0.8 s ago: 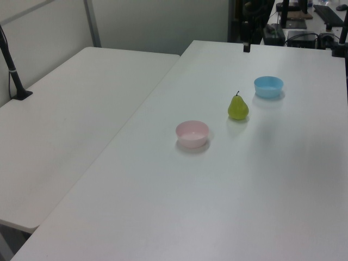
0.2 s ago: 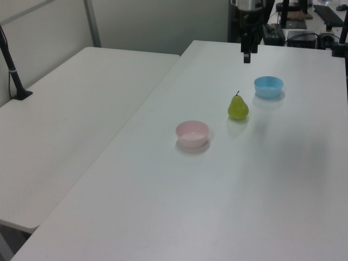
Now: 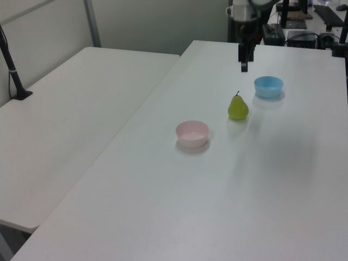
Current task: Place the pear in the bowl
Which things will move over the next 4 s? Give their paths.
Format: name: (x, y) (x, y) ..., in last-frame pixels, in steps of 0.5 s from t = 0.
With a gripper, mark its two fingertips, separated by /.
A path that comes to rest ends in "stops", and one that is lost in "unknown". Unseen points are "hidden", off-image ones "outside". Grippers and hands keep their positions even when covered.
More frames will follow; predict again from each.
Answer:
green pear: (238, 108) (238, 108) (237, 107) (231, 93) (219, 92) (202, 114) (197, 126) (195, 129) (195, 129)
gripper: (250, 64)/(244, 74) (237, 94)/(233, 105) (236, 106)/(233, 116) (233, 96)/(231, 104) (217, 87)/(212, 93) (199, 112)/(191, 119) (198, 119)/(190, 127) (200, 104)/(188, 115) (241, 61)/(231, 72)

